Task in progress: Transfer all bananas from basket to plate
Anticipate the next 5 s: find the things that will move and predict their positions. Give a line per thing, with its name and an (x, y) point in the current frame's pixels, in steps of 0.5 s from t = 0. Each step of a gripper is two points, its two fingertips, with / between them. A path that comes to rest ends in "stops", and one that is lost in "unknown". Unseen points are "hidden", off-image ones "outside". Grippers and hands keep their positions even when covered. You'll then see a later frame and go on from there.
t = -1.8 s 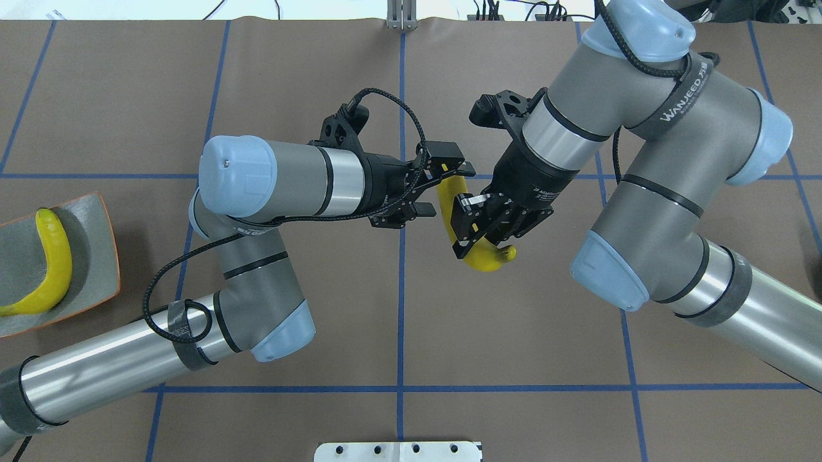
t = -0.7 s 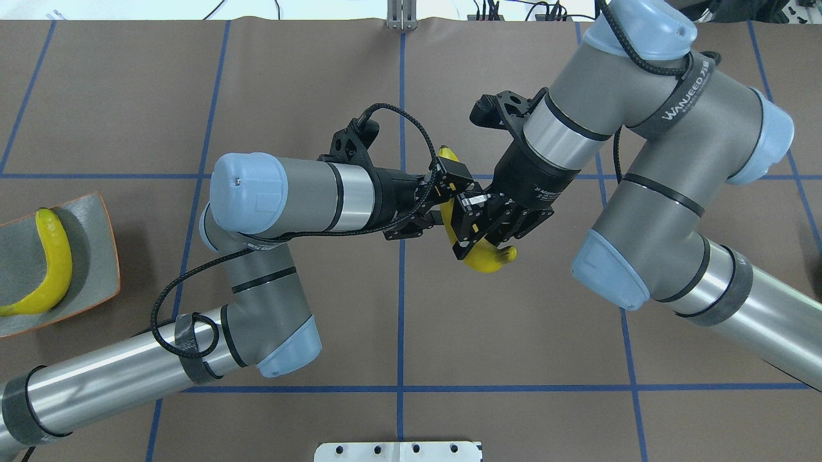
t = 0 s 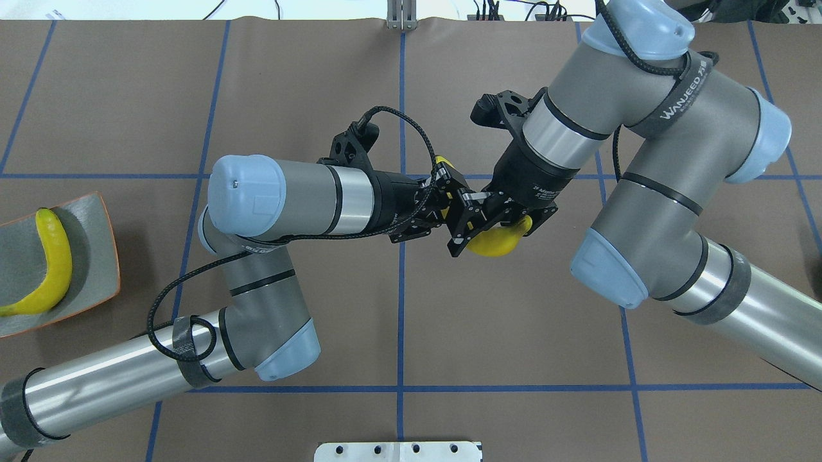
curved yellow banana: (470, 225) (467, 226) (464, 226) (434, 219) (370, 197) (191, 168) (104, 192) (70, 211) (60, 227) (72, 244) (77, 256)
robot's left gripper: (461, 215)/(477, 199) (460, 215)/(476, 200) (454, 217)/(470, 202) (442, 216)/(457, 202) (372, 192)/(387, 180) (202, 167)/(216, 154) (106, 192)/(119, 182) (70, 216)/(84, 209) (62, 219)/(77, 212) (69, 230)/(84, 223) (54, 245)/(83, 234)
robot's right gripper: (456, 254)/(486, 252) (447, 237)/(500, 239) (460, 213)/(513, 221) (509, 159)/(562, 176) (591, 106)/(642, 122) (678, 114)/(728, 114) (750, 138)/(799, 129) (793, 140)/outside (802, 144)/outside (805, 146)/outside (810, 149)/outside

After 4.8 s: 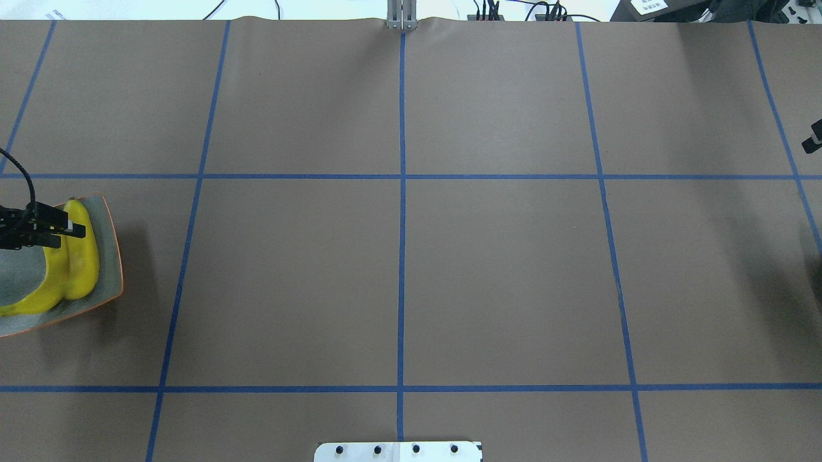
curved yellow banana: (80, 254) (74, 258) (68, 262) stops
robot's left gripper: (66, 240)/(85, 232) (47, 243)/(82, 231) (36, 215)/(70, 202) (17, 163)/(57, 155) (16, 143)/(59, 138) (17, 144)/(60, 139) (22, 147)/(65, 143) (26, 150)/(69, 145) (32, 152)/(75, 148) (37, 147)/(80, 144) (40, 145)/(82, 142)
robot's right gripper: (809, 147)/outside (818, 153)/outside outside outside outside outside outside outside outside outside outside

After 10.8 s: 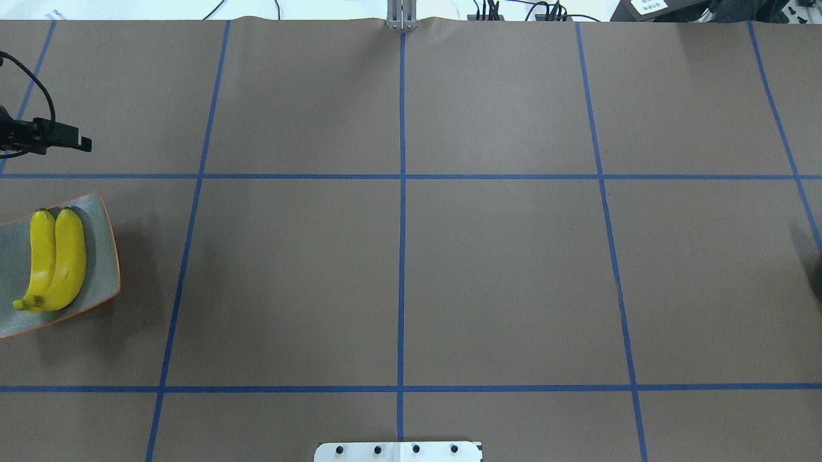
long yellow banana: hidden hidden hidden hidden (595, 89) (542, 125) (497, 167) (467, 206) (460, 214) stops
robot's left gripper: (48, 148)/(90, 146) (57, 150)/(99, 146) (74, 148)/(115, 141) (121, 129)/(160, 116) (191, 133)/(228, 115) (283, 148)/(320, 125) (347, 165)/(378, 132) (399, 188)/(431, 155) (413, 206)/(446, 176) (430, 227)/(464, 198) (441, 229)/(476, 200)
robot's right gripper: outside outside outside (792, 110)/(807, 103) (626, 132)/(642, 128) (527, 182)/(544, 180) (491, 224)/(508, 223) (465, 269)/(483, 267) (457, 280)/(475, 278) stops

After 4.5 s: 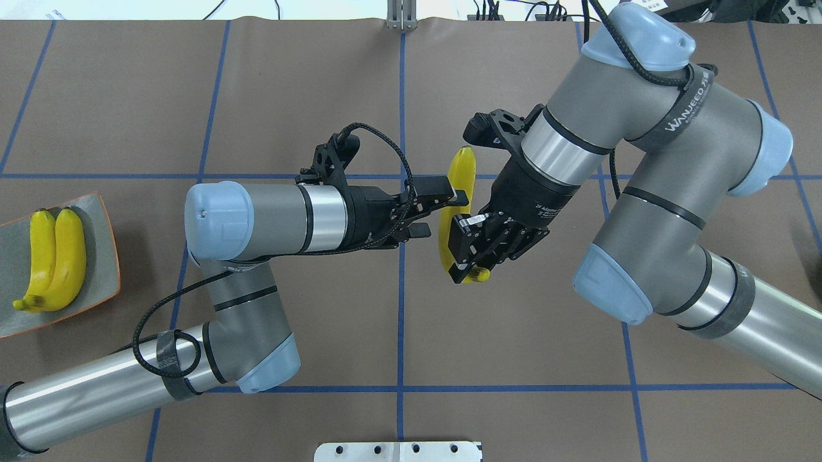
long yellow banana: (459, 216) (459, 216) (459, 216) (463, 218) (467, 220) (466, 223) (461, 227) (452, 221) (343, 185) (252, 181) (167, 185)
robot's left gripper: (431, 227)/(465, 199) (441, 229)/(477, 201) (447, 232)/(481, 204) (460, 231)/(482, 214) (462, 233)/(481, 219) (461, 233)/(478, 220) (458, 236)/(474, 224) (448, 233)/(464, 220) (349, 200)/(361, 185) (225, 180)/(235, 163) (135, 190)/(144, 173)
robot's right gripper: (456, 280)/(475, 278) (456, 280)/(475, 278) (457, 280)/(476, 278) (459, 280)/(477, 277) (457, 279)/(483, 277) (445, 271)/(498, 271) (448, 257)/(501, 260) (474, 209)/(526, 220) (536, 145)/(586, 164) (565, 130)/(616, 148) (570, 128)/(620, 145)

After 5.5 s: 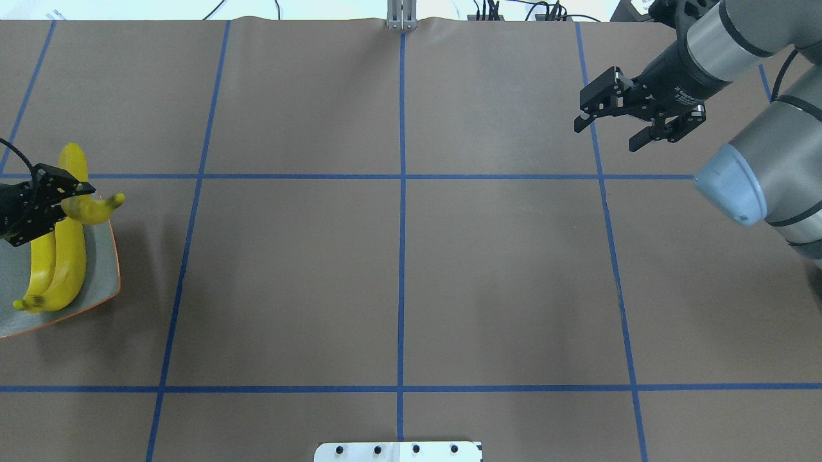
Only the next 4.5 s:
long yellow banana: (80, 190) (80, 212) (80, 234) (75, 239) (75, 249) (76, 257) stops
robot's left gripper: (82, 205)/(93, 187) (80, 223)/(91, 206) (79, 245)/(91, 229) (71, 253)/(85, 238) (64, 258)/(89, 231) (50, 253)/(82, 220) (31, 191)/(73, 161) (35, 149)/(84, 125) (44, 143)/(93, 119) (51, 140)/(99, 117)
robot's right gripper: (578, 129)/(628, 146) (580, 131)/(630, 148) (580, 132)/(630, 148) (579, 133)/(629, 149) (581, 134)/(631, 151) (588, 136)/(638, 151) (630, 140)/(680, 151) (766, 164)/(817, 161) outside outside

